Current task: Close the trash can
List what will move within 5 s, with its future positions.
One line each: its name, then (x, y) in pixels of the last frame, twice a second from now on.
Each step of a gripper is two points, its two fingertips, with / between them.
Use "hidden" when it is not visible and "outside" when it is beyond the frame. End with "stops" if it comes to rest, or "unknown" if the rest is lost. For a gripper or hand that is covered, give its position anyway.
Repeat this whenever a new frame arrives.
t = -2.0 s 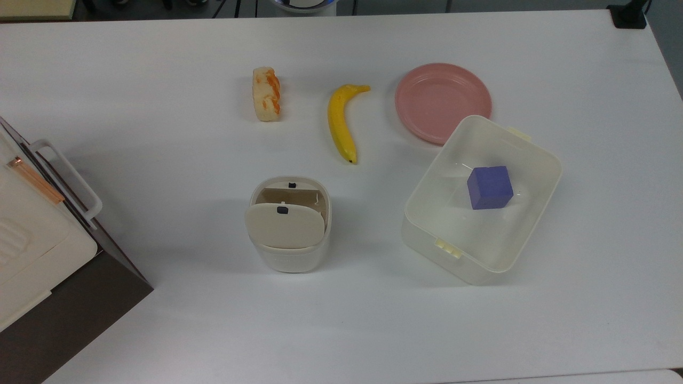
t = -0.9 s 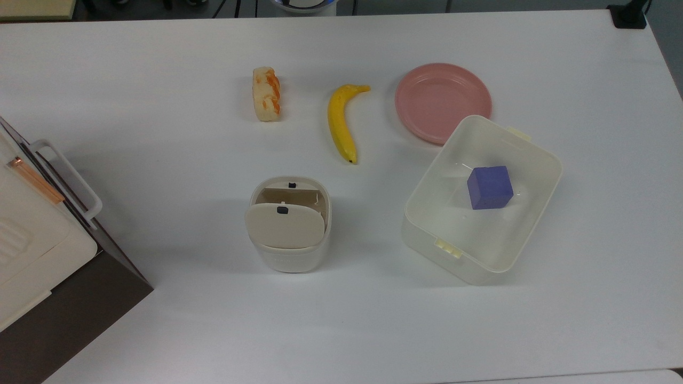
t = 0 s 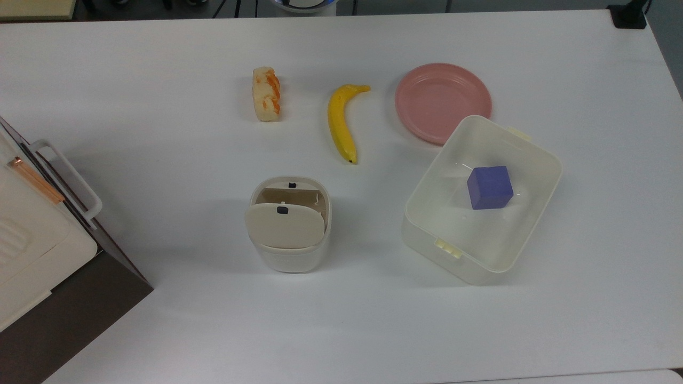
small beige trash can: (289, 224) (289, 224) (289, 224) (289, 224) (289, 224) (289, 224) (289, 224) (289, 224) (288, 224) (278, 229) (272, 222)
gripper: (224, 1)/(284, 7) (224, 1)/(284, 6) (224, 0)/(284, 5) (226, 2)/(282, 7) (264, 23)/(270, 23) (268, 97)/(269, 97) (258, 169)/(258, 169) (252, 215)/(252, 215) (281, 238)/(282, 238) (273, 238)/(274, 238) (280, 226)/(280, 226)

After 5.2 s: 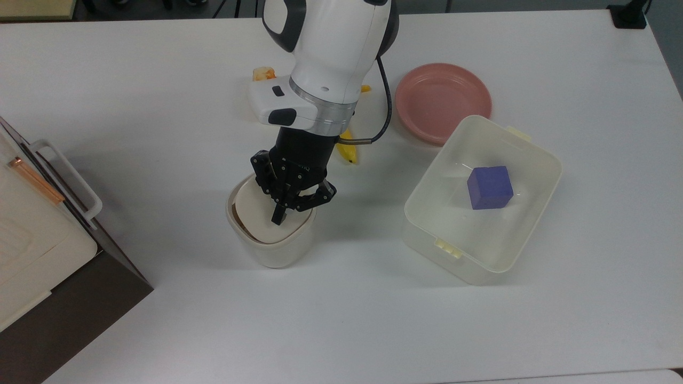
gripper: (278, 222)/(279, 223) (259, 199)/(259, 199) (247, 185)/(247, 185) (248, 184)/(248, 184) (248, 185)/(248, 186) (241, 176)/(242, 177) (249, 65)/(250, 65) (252, 7)/(256, 6) outside outside (267, 3)/outside

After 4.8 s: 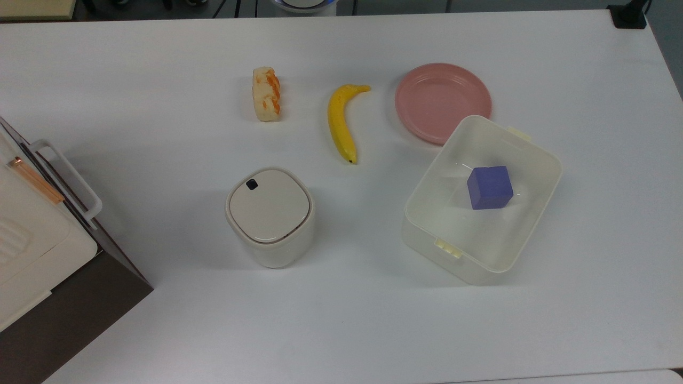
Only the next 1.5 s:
gripper: outside (267, 6)/outside (258, 5)/outside (263, 6)/(323, 2)

